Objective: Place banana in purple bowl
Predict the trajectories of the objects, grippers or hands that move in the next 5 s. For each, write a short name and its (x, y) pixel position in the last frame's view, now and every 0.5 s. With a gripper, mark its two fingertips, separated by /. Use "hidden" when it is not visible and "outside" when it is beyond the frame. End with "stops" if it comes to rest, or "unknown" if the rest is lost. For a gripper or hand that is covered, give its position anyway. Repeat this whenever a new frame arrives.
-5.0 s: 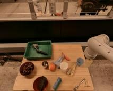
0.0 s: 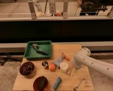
robot's right gripper: (77, 73)/(70, 62) (76, 74)/(69, 63) (76, 74)/(68, 63) (74, 72)/(68, 63) (74, 73)/(67, 63) (75, 72)/(68, 61) (76, 72)/(70, 62) (75, 71)/(72, 66) (73, 68)/(73, 68) (74, 66)/(73, 65) (73, 64)/(73, 63)

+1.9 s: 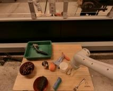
pale yellow banana: (71, 70) (72, 70) (72, 70) (72, 70) (71, 69) (71, 68) (71, 68) (70, 66) (70, 65) (69, 63) (68, 62)
robot's right gripper: (74, 72)/(67, 63) (75, 72)/(68, 61) (76, 72)/(69, 61) (75, 72)/(71, 65) (73, 69)/(73, 68) (74, 66)/(73, 66) (73, 65)/(73, 64) (74, 63)/(73, 62) (73, 61)/(72, 59) (73, 59)/(72, 57) (72, 57)/(72, 56)

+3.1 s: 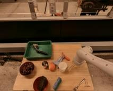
pale yellow banana: (71, 67) (70, 66) (70, 65) (69, 63) (68, 62) (68, 60) (67, 59) (66, 57) (66, 56) (65, 54) (64, 53)
robot's right gripper: (73, 64)/(73, 63) (74, 63)/(73, 61) (73, 61)/(72, 59) (73, 59)/(72, 57) (72, 57)/(72, 56) (72, 56)/(72, 55) (71, 54)/(71, 54) (70, 54)/(70, 53) (69, 53)/(69, 52) (69, 52)/(68, 50) (67, 51)/(67, 49)

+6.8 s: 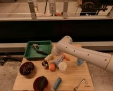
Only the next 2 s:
pale yellow banana: (49, 57) (39, 67) (34, 70) (30, 71) (27, 72)
robot's right gripper: (52, 54)/(52, 54) (44, 62)/(43, 61) (37, 65)/(36, 65) (33, 65)/(32, 65) (31, 68)/(28, 66)

